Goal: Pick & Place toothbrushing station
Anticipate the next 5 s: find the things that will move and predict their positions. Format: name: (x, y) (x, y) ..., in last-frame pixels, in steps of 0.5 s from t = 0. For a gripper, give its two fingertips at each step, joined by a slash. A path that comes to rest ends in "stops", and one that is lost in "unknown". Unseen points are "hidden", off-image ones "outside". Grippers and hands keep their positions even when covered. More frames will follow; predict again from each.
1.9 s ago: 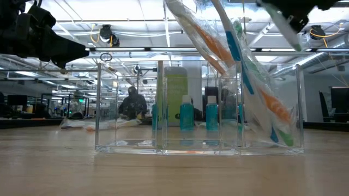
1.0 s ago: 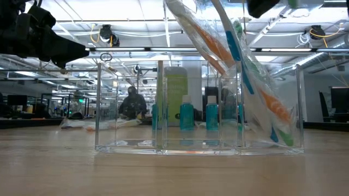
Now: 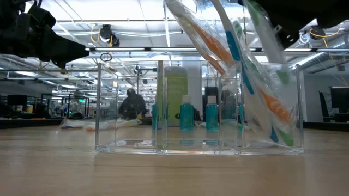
wrapped green toothbrush: (261, 23) (257, 42) (254, 61) (251, 76) (250, 73) (249, 70) (249, 67) stops
robot's right gripper: (231, 8)/(230, 9) (226, 34)/(226, 35) (223, 50)/(223, 51) (224, 71)/(224, 72) (227, 73)/(225, 78) (236, 12)/(230, 25) outside outside outside outside outside

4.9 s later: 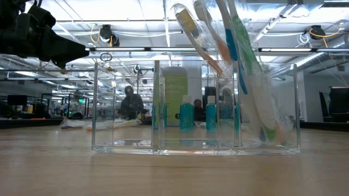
wrapped green toothbrush: (251, 66) (249, 71) stops
wrapped green toothbrush: (232, 126) (232, 126) (232, 126) (232, 126) (232, 126) (232, 126) (232, 126) (244, 127) (260, 127) (275, 128) (278, 128)
small blue mouthwash bottle: (212, 114) (212, 114) (212, 114) (212, 114) (212, 114) (212, 114) (212, 114) (213, 118) (215, 122) (216, 127) (216, 127)
robot's right gripper: outside outside outside outside (232, 73)/(234, 73) (234, 117)/(239, 116) (231, 130)/(236, 129) (266, 142)/(267, 142) (287, 131)/(288, 131) (269, 116)/(272, 116) (254, 123)/(258, 121)

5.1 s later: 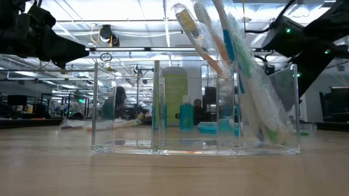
wrapped green toothbrush: (278, 128) (277, 128) (278, 124) (276, 82) (276, 51) (276, 24) (264, 9) (238, 17) (233, 29) (240, 33) (240, 34)
robot's right gripper: (255, 126)/(259, 124) (252, 138)/(255, 136) (251, 129)/(252, 129) (246, 71)/(246, 71) (269, 17)/(268, 17) outside outside outside outside/(205, 1) outside outside

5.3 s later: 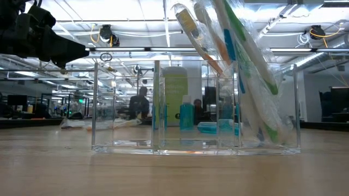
wrapped green toothbrush: (240, 34) (239, 44) (242, 52) (247, 60) (252, 67) (246, 66) (240, 66) stops
robot's right gripper: outside outside outside (236, 9)/(236, 9) outside outside outside (247, 42)/(247, 42) (246, 104)/(246, 104) (236, 125)/(238, 123) (232, 134)/(234, 132)

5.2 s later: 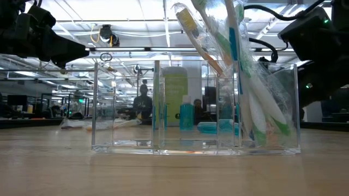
small blue mouthwash bottle: (216, 127) (214, 118) (211, 108) (211, 86) (216, 72) (236, 71) (276, 73) (340, 90) (329, 104) (326, 110) (325, 111)
robot's left gripper: (90, 54)/(86, 49) (90, 54)/(86, 49) (90, 54)/(86, 49) (90, 54)/(86, 49) (90, 53)/(86, 49) (90, 33)/(86, 23) (90, 42)/(86, 32) (91, 45)/(88, 36) stops
robot's right gripper: (229, 130)/(231, 129) (229, 133)/(229, 132) (225, 121)/(226, 121) (227, 73)/(227, 75) (229, 66)/(228, 67) (246, 80)/(244, 80) (286, 69)/(282, 71) (345, 73)/(336, 75) (337, 86)/(328, 88) (334, 95)/(324, 97) (334, 94)/(323, 96)

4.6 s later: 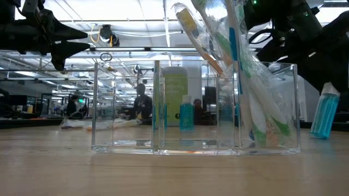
robot's right gripper: (334, 95)/(324, 97) (333, 93)/(321, 96) (328, 93)/(318, 95) (326, 94)/(312, 97) (326, 75)/(314, 78) (341, 57)/(338, 62) outside/(347, 121) outside outside (330, 147)/(328, 146) (331, 149)/(329, 148)

